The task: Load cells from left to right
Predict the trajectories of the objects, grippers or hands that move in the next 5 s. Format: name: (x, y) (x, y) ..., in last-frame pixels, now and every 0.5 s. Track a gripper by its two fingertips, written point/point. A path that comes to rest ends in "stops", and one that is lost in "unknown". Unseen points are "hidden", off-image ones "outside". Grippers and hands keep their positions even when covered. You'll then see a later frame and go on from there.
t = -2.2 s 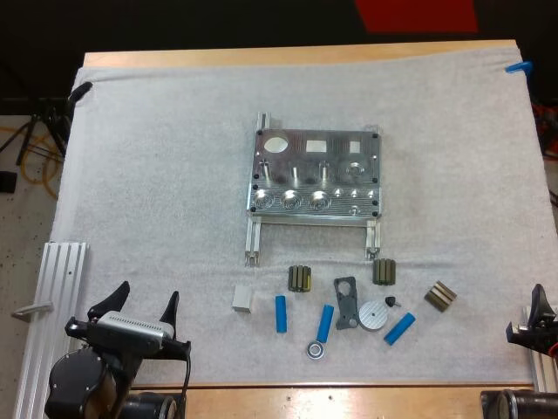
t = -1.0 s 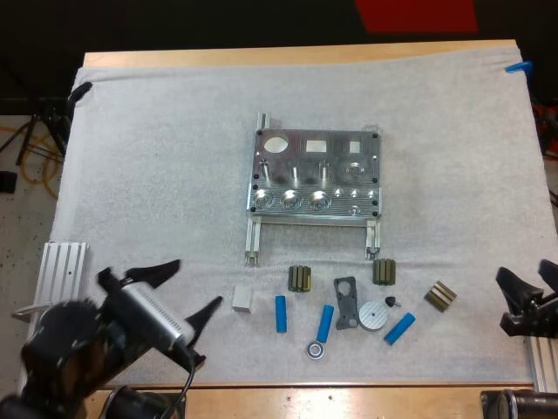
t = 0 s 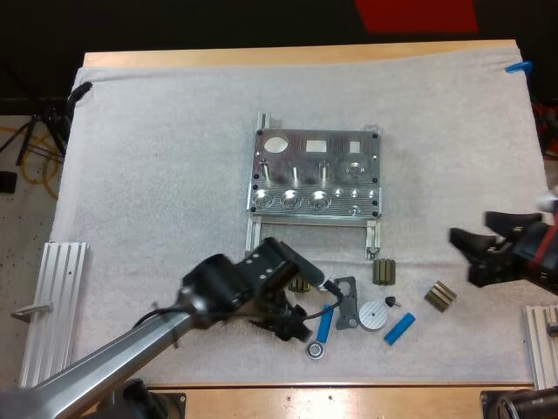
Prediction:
robot's left gripper: (275, 296)/(311, 315) (282, 301)/(317, 318) (283, 313)/(302, 324) (281, 310)/(291, 317) (272, 291)/(279, 304) (270, 299)/(275, 313) (270, 300)/(276, 315) (272, 309)/(277, 324) (280, 307)/(284, 321) (282, 300)/(287, 315) (283, 292)/(288, 306)
robot's right gripper: (451, 237)/(484, 211) (423, 242)/(452, 214) (423, 242)/(452, 214) (428, 230)/(460, 203) (424, 228)/(456, 202) (369, 274)/(379, 249) (313, 304)/(321, 278) (286, 307)/(296, 281) (287, 304)/(292, 289) stops

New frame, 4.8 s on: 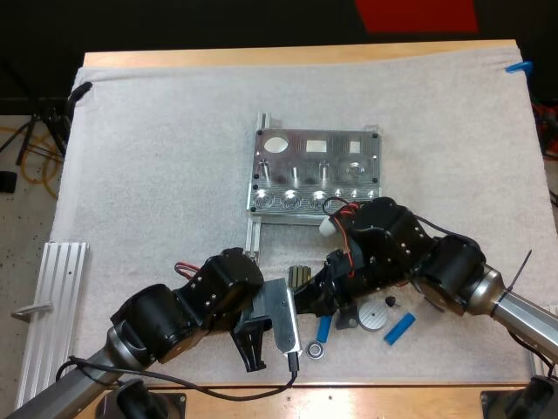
blue cylindrical battery cell: hidden hidden (296, 293) (329, 229) hidden hidden hidden hidden hidden hidden hidden
robot's left gripper: (281, 294)/(286, 308) (283, 292)/(288, 306) (261, 264)/(287, 316) (233, 263)/(276, 312) (231, 248)/(279, 294) stops
robot's right gripper: (289, 305)/(295, 288) (291, 299)/(295, 289) (291, 292)/(295, 282) (330, 233)/(339, 222) (335, 194)/(342, 183) (342, 178)/(349, 168) (336, 186)/(344, 176) (335, 186)/(342, 176) (339, 184)/(346, 175) (341, 188)/(348, 178) (335, 183)/(342, 174)

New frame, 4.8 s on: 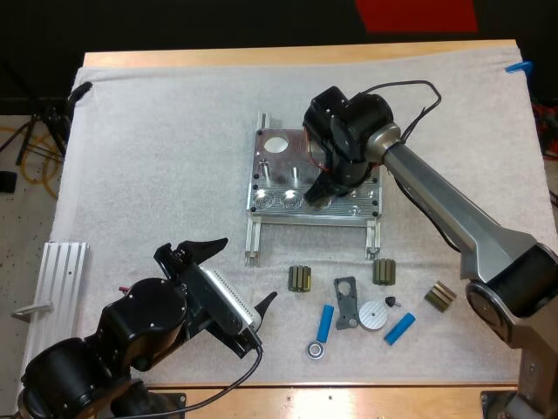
robot's left gripper: (229, 247)/(277, 292) (229, 247)/(277, 292) (229, 247)/(277, 292) (229, 246)/(277, 292) (229, 246)/(277, 292) (266, 265)/(305, 314) (286, 277)/(323, 325) (318, 305)/(355, 350) (319, 312)/(353, 351) (323, 312)/(349, 341) (326, 316)/(349, 344)
robot's right gripper: (337, 189)/(345, 179) (332, 181)/(340, 172) (336, 183)/(344, 174) (337, 197)/(357, 174) (338, 172)/(369, 140) (361, 175)/(399, 140) (399, 270)/(439, 238) (423, 334)/(455, 300) (426, 336)/(459, 302) (426, 336)/(459, 301) (423, 332)/(456, 298)

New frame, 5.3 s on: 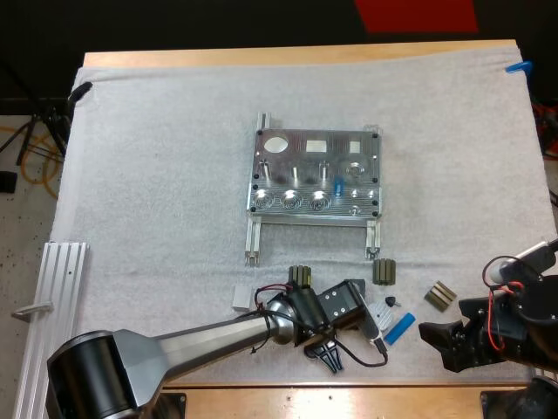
blue cylindrical battery cell: hidden hidden (284, 298) (286, 306) (287, 312) (287, 310) (300, 281) (344, 209) hidden hidden hidden
robot's left gripper: (331, 325)/(339, 336) (322, 304)/(330, 316) (285, 294)/(294, 307) (273, 310)/(281, 325) (283, 306)/(290, 320) (287, 307)/(294, 322) (267, 277)/(301, 335) (233, 274)/(284, 318) (197, 247)/(255, 279) (213, 236)/(265, 276) (220, 239)/(270, 282)
robot's right gripper: (423, 331)/(456, 297) (414, 319)/(447, 284) (388, 310)/(419, 276) (314, 315)/(328, 281) (295, 315)/(303, 285) (298, 305)/(301, 296) (299, 279)/(304, 269) (347, 197)/(357, 188) (349, 178)/(358, 169) (353, 186)/(361, 176) (356, 185)/(364, 176)

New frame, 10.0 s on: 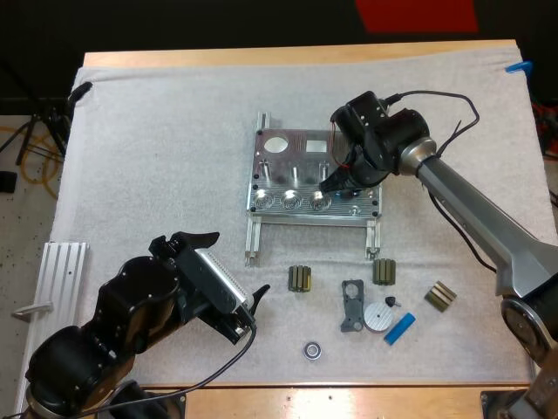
robot's left gripper: (220, 239)/(270, 283) (220, 239)/(270, 283) (220, 239)/(270, 283) (221, 237)/(271, 281) (221, 237)/(271, 281) (221, 236)/(271, 280) (222, 233)/(272, 279) (251, 242)/(291, 295) (301, 267)/(331, 327) (371, 346)/(391, 410) (396, 359)/(421, 414)
robot's right gripper: (350, 181)/(358, 173) (349, 182)/(358, 174) (353, 187)/(362, 180) (352, 186)/(361, 178) (352, 183)/(361, 175) (353, 186)/(362, 179) (345, 184)/(374, 161) (370, 167)/(405, 140) (434, 240)/(474, 211) (471, 286)/(515, 260) (509, 298)/outside

